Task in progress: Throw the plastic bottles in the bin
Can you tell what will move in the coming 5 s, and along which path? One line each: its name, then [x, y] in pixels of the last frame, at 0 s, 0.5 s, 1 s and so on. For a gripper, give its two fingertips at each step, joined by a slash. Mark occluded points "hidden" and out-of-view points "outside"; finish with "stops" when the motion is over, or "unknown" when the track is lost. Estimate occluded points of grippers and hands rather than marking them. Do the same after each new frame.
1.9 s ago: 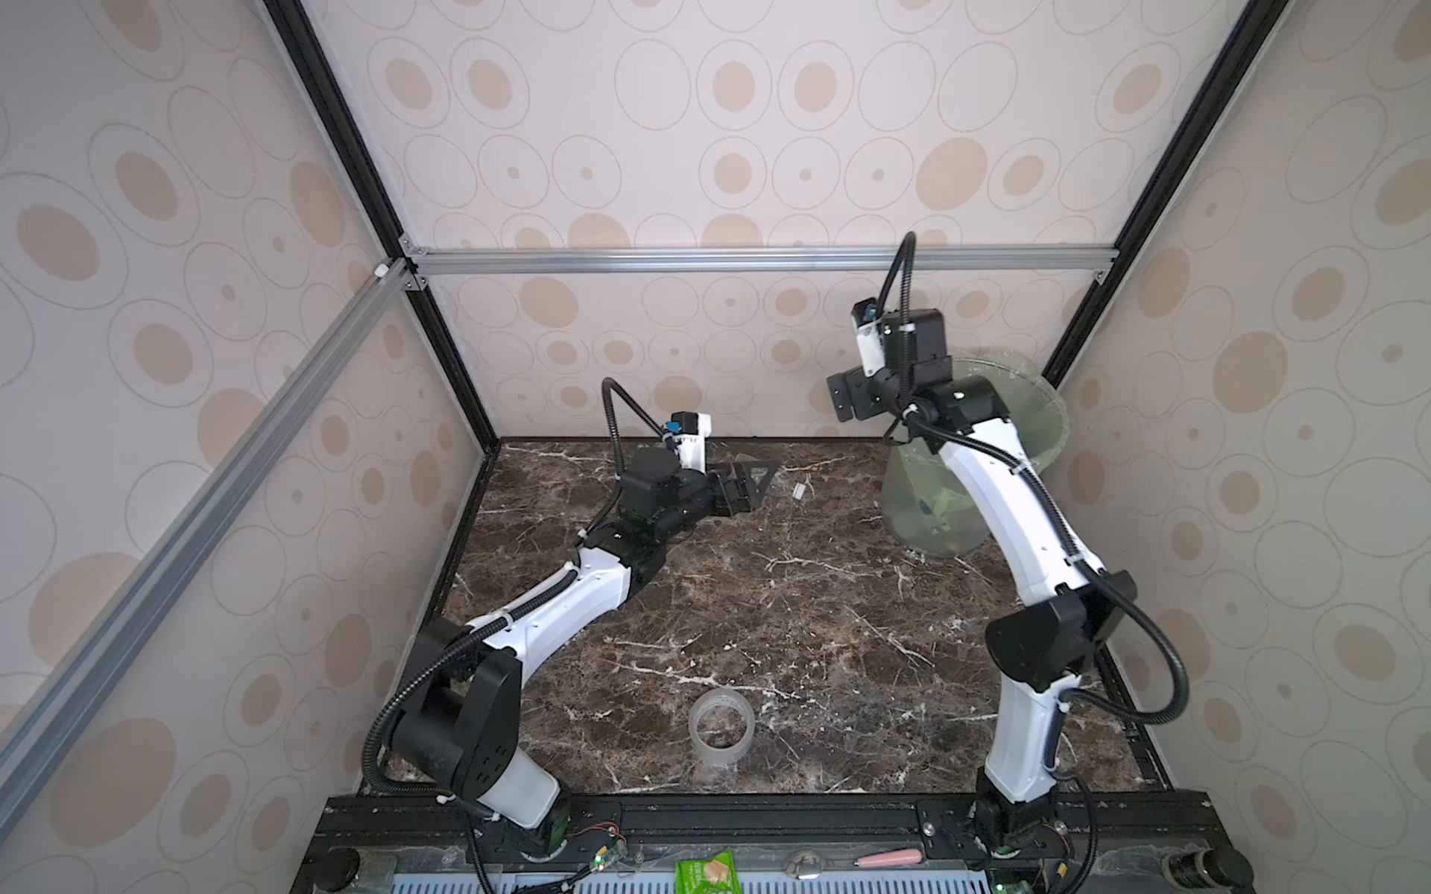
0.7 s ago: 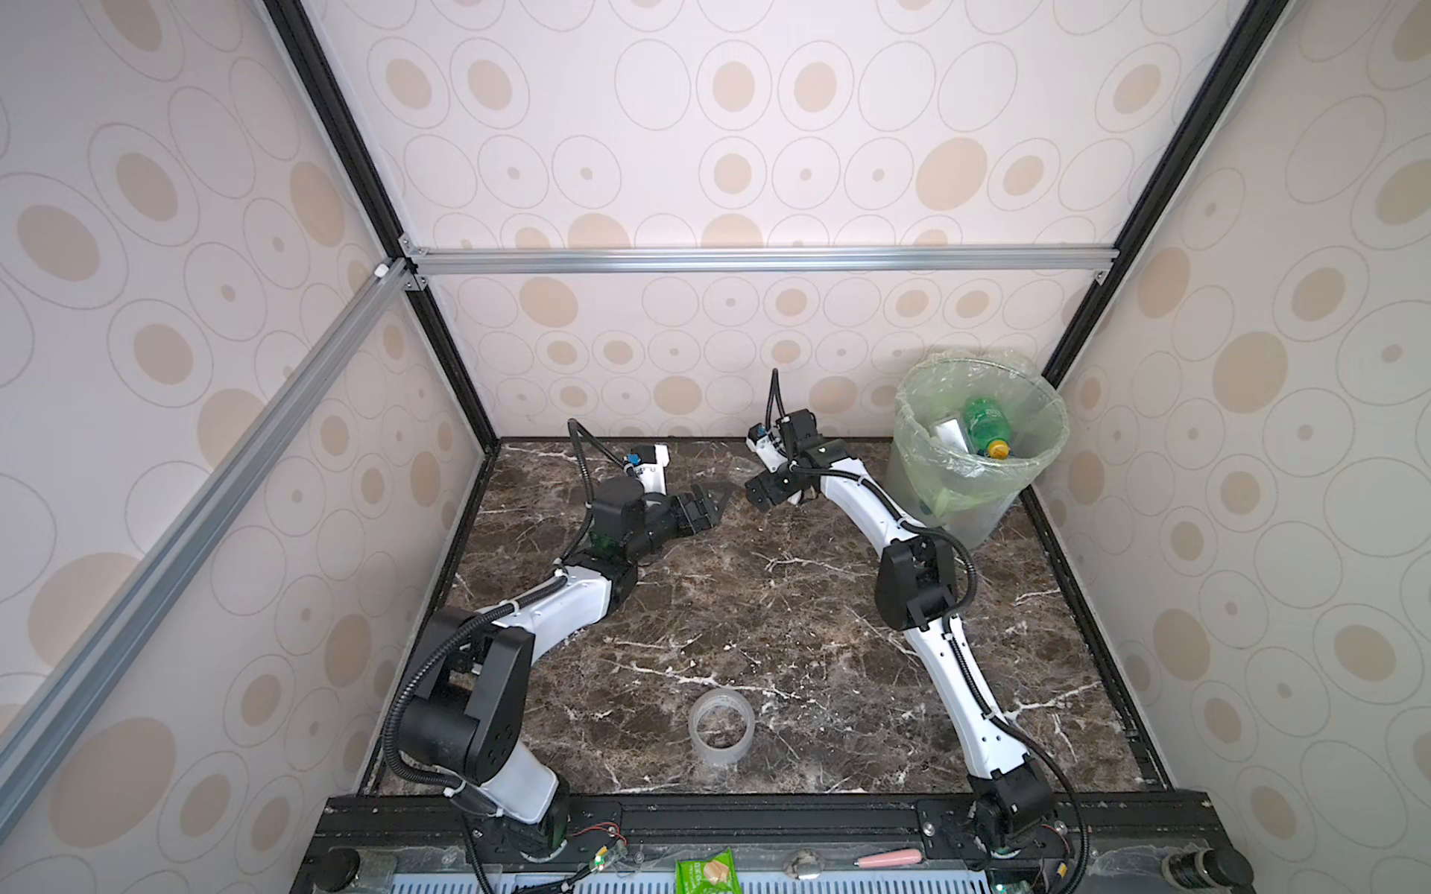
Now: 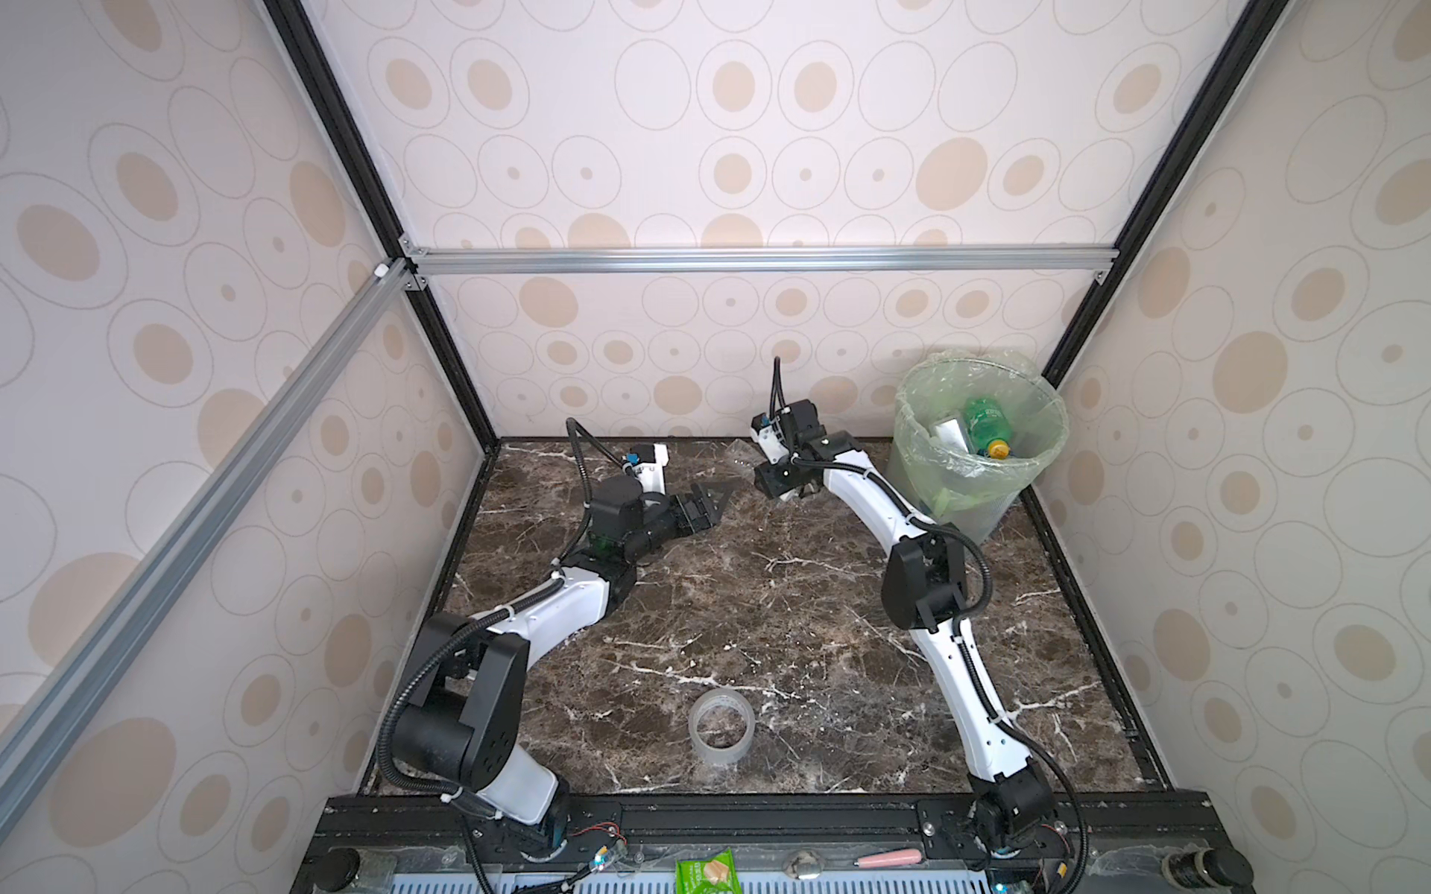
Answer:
clear plastic bottle: [776, 476] [887, 370] [969, 317] [957, 438] [957, 440] [925, 448] [868, 457] [781, 454] stops
bin with green liner: [970, 454] [970, 454] [970, 454] [970, 454] [970, 454] [940, 461] [885, 467] [799, 461] stops
robot's left gripper: [694, 497]/[730, 487] [739, 435]/[783, 438] [758, 430]/[803, 436] [758, 449]/[803, 455] [759, 456]/[805, 462] [758, 463]/[803, 469] [754, 463]/[800, 469] [735, 464]/[784, 470] [740, 469]/[793, 480] [800, 478]/[855, 504] [797, 493]/[851, 521]
robot's right gripper: [755, 479]/[773, 469] [848, 326]/[877, 317] [974, 358]/[1013, 354] [989, 380]/[1063, 381] [1051, 425]/[1114, 449] [1029, 437]/[1050, 447] [974, 435]/[978, 436] [865, 415]/[869, 416] [843, 384]/[886, 395] [978, 386]/[1029, 411] [966, 424]/[1008, 448]

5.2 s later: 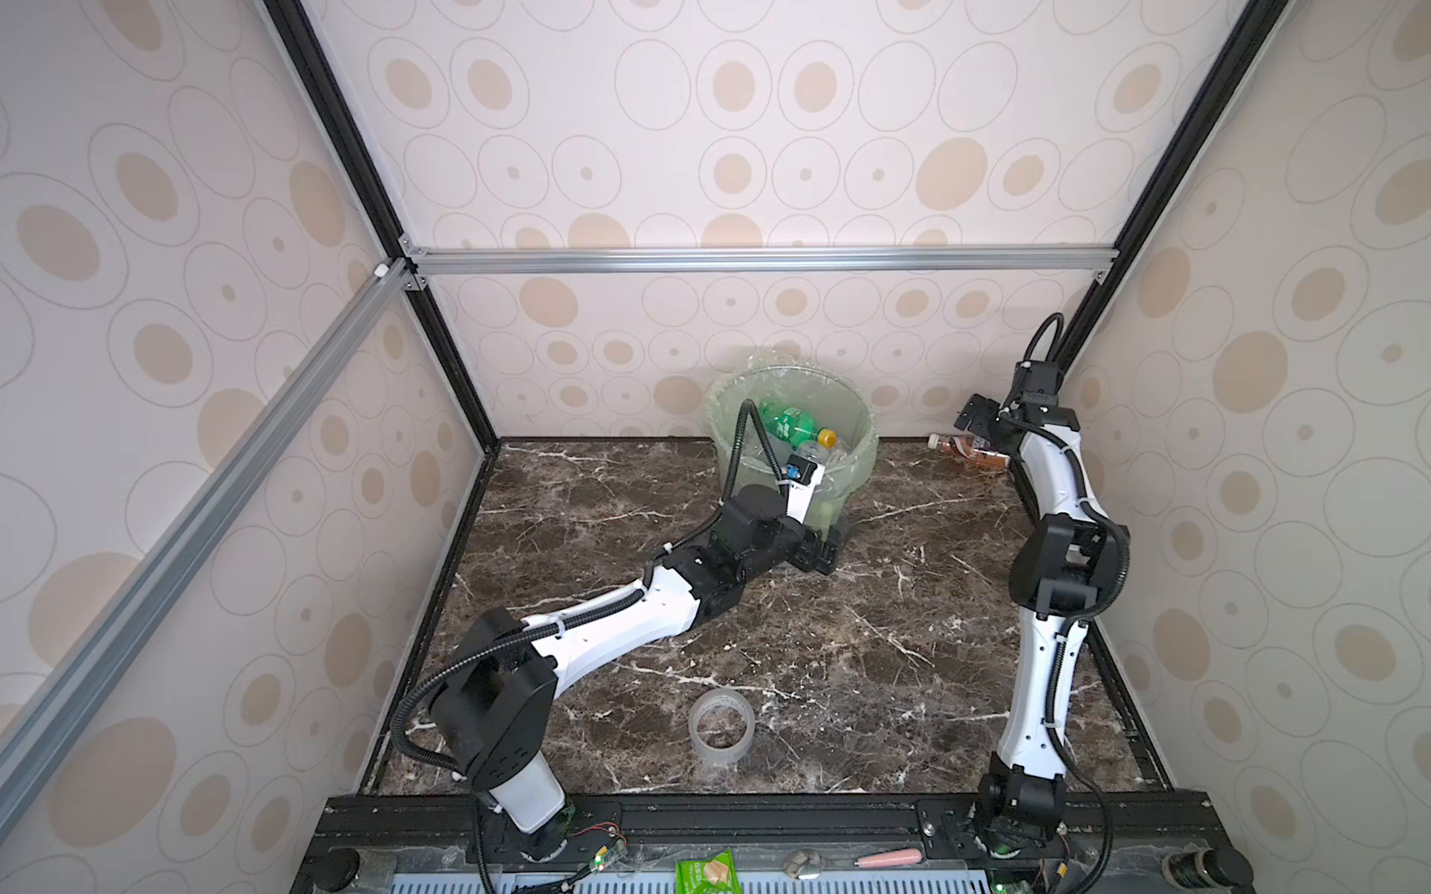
robot's left gripper: [800, 500]/[853, 528] [803, 513]/[854, 541] [802, 523]/[852, 550] [804, 528]/[852, 552] [802, 526]/[850, 548] [800, 527]/[848, 550] [797, 529]/[845, 551] [796, 529]/[844, 551] [792, 523]/[841, 545] [784, 526]/[834, 544] [777, 521]/[828, 537]
robot's right gripper: [967, 410]/[1010, 433] [953, 416]/[993, 434] [962, 407]/[1003, 424] [968, 408]/[1010, 423] [971, 416]/[1013, 432] [950, 429]/[991, 442] [945, 433]/[981, 442] [951, 442]/[975, 448] [945, 455]/[969, 463] [939, 469]/[963, 478] [908, 492]/[933, 500]

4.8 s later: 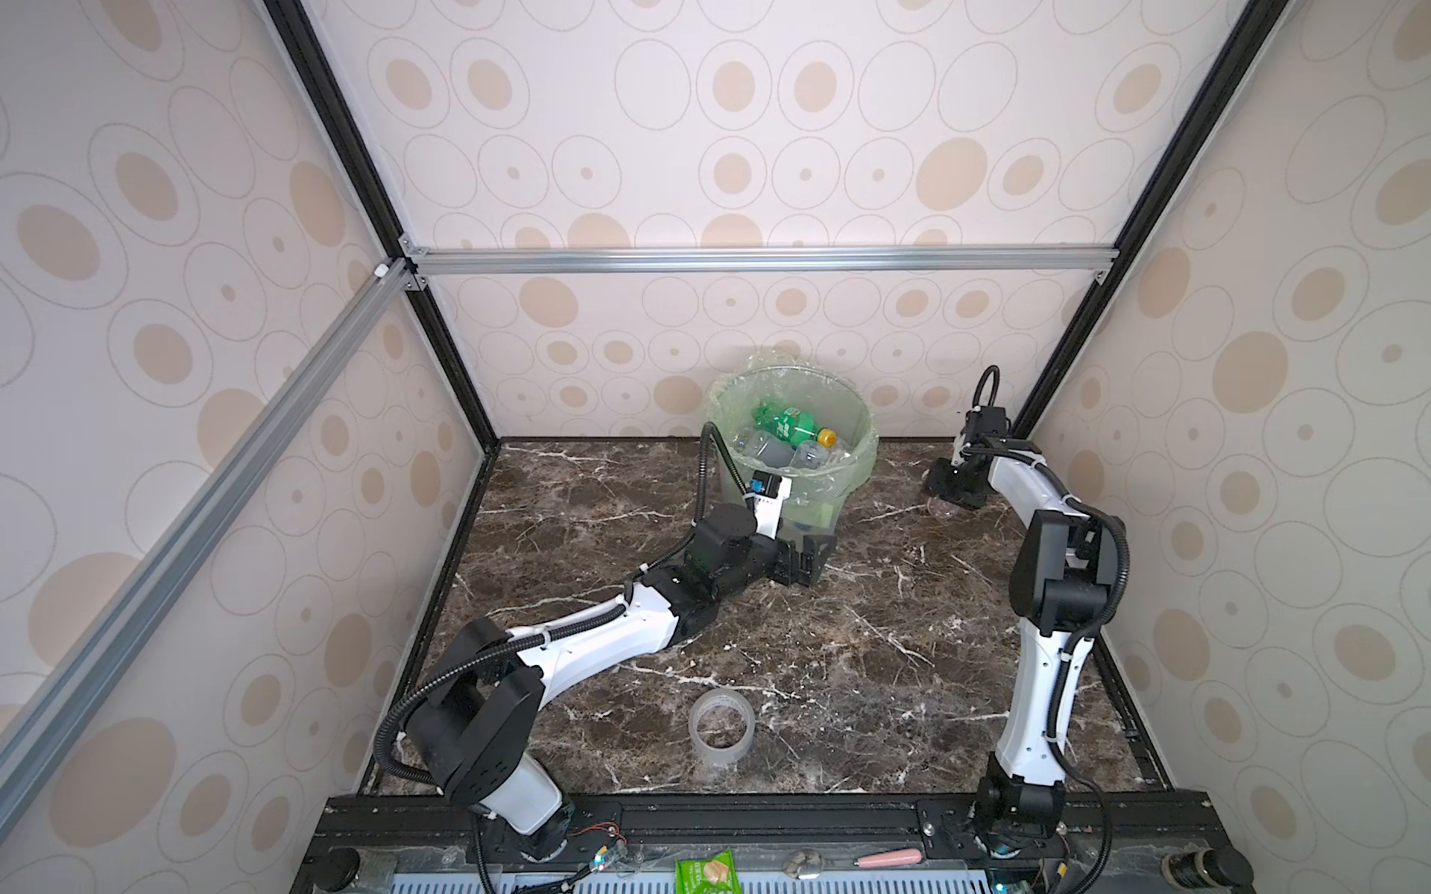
brown-labelled plastic bottle: [946, 485] [949, 404] [904, 380] [828, 396] [751, 411] stops
robot's left gripper: [782, 522]/[832, 538] [774, 490]/[828, 505] [727, 403]/[789, 413] [691, 393]/[753, 398] [679, 407]/[739, 411] [672, 408]/[732, 411] [574, 443]/[636, 435] [496, 546]/[556, 521] [505, 585]/[563, 565] [523, 568]/[581, 557] [524, 566]/[582, 555]
robot's right gripper: [926, 483]/[951, 492] [922, 446]/[949, 456] [900, 300]/[934, 298] [850, 288]/[882, 282] [788, 341]/[840, 331] [835, 330]/[896, 319] [982, 435]/[1048, 454] [967, 548]/[1026, 566] [952, 541]/[1010, 556] [916, 551]/[971, 553] [913, 553]/[967, 554]

